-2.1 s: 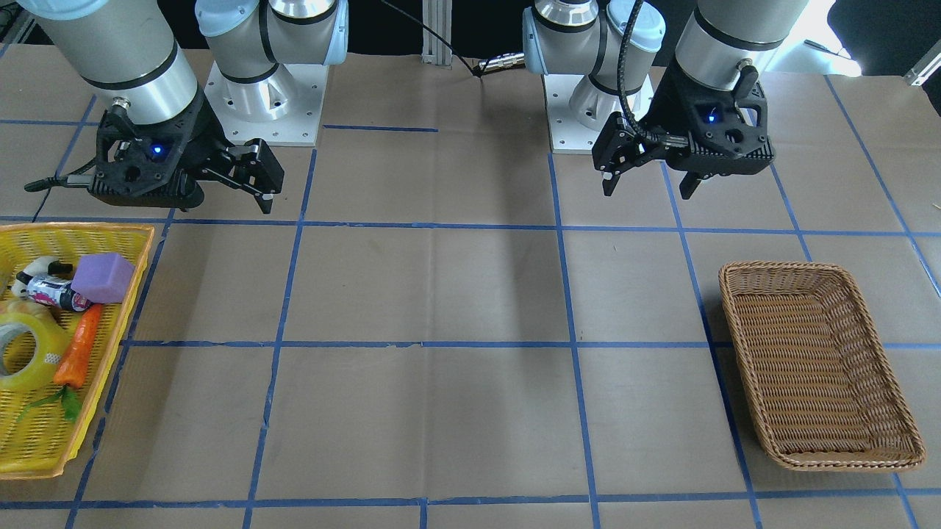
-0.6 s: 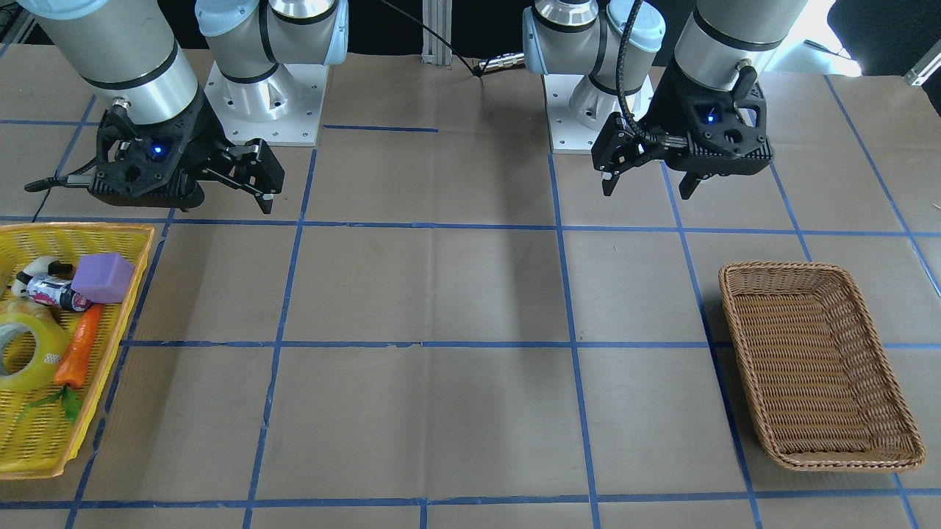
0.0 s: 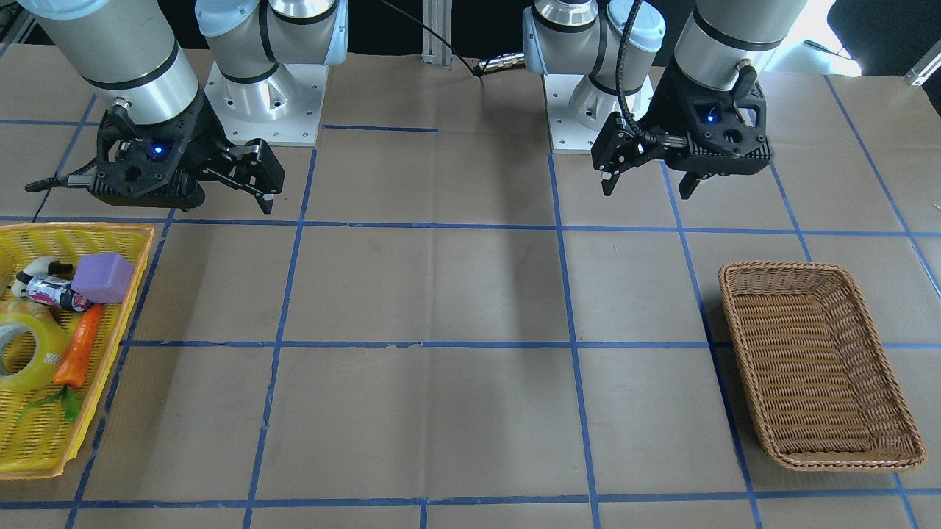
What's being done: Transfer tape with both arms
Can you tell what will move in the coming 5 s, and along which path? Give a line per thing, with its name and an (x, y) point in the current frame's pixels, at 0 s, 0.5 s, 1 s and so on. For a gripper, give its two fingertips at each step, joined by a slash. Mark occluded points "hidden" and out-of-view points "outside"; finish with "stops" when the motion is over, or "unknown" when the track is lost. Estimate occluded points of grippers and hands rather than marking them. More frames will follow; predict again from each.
yellow tape roll: (25, 350) (25, 350) (25, 350) (25, 350) (25, 350) (25, 350) (25, 350) (25, 350) (23, 351) (20, 353) (93, 330)
robot's right gripper: (267, 206)/(194, 205) (267, 206)/(193, 204) (267, 206)/(194, 204) (267, 206)/(194, 204) (244, 218)/(170, 221) (217, 237)/(142, 242) (120, 313)/(45, 331) (73, 356)/(3, 386) (77, 342)/(16, 370) (73, 334)/(30, 351) (42, 332)/(27, 337)

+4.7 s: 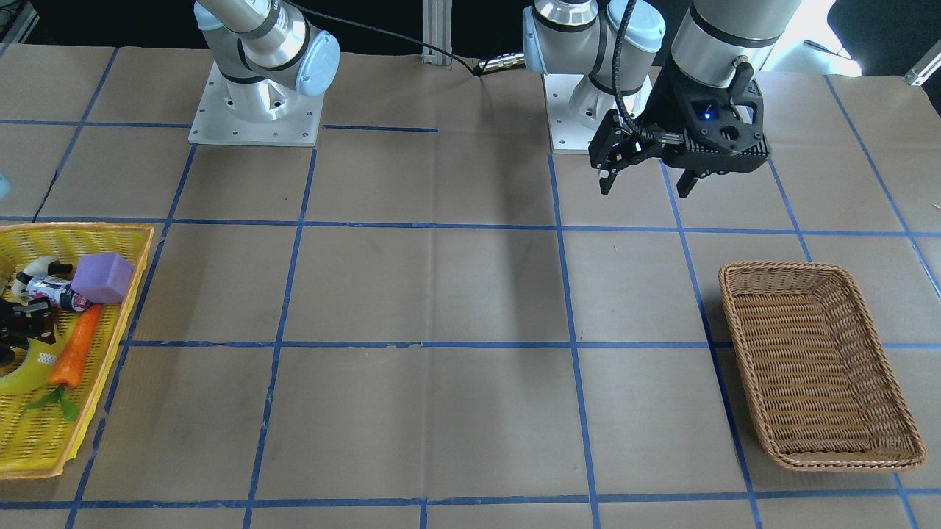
yellow tape roll: (19, 354) (145, 314) (271, 273) (392, 236) (435, 244) (478, 253) stops
robot's left gripper: (676, 194)/(605, 190) (676, 193)/(606, 189) (679, 193)/(609, 190) (673, 193)/(604, 190) (665, 196)/(599, 193) (653, 207)/(590, 205) (601, 233)/(544, 233) (540, 253)/(488, 253) (519, 261)/(469, 258) (523, 259)/(476, 248) (520, 257)/(491, 248)
robot's right gripper: (56, 336)/(33, 345) (49, 319)/(33, 324) (232, 273)/(216, 276) (432, 225)/(419, 226) (484, 221)/(468, 220) (460, 233)/(403, 228) (362, 234)/(294, 229) (348, 232)/(280, 226) stops

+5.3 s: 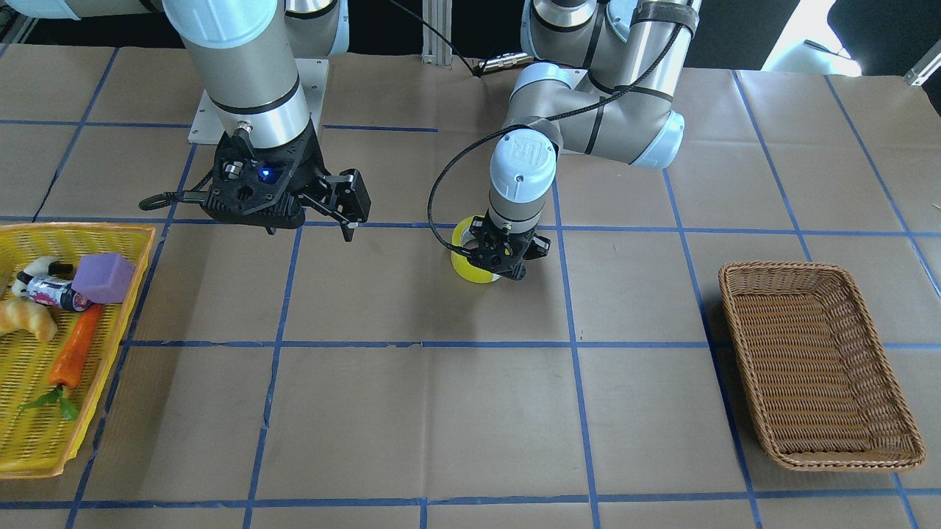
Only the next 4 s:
yellow tape roll: (478, 250) (610, 295) (742, 341) (818, 378) (831, 399) stops
robot's left gripper: (514, 258)/(503, 255) (614, 292)/(601, 290) (781, 336)/(765, 335) (869, 385)/(854, 384) (872, 397)/(856, 395) (877, 355)/(815, 345) (768, 263)/(697, 254) (641, 221)/(571, 217) (619, 217)/(550, 210)
robot's right gripper: (347, 234)/(278, 228) (347, 234)/(278, 228) (347, 233)/(278, 227) (311, 237)/(241, 234) (293, 237)/(222, 233) stops

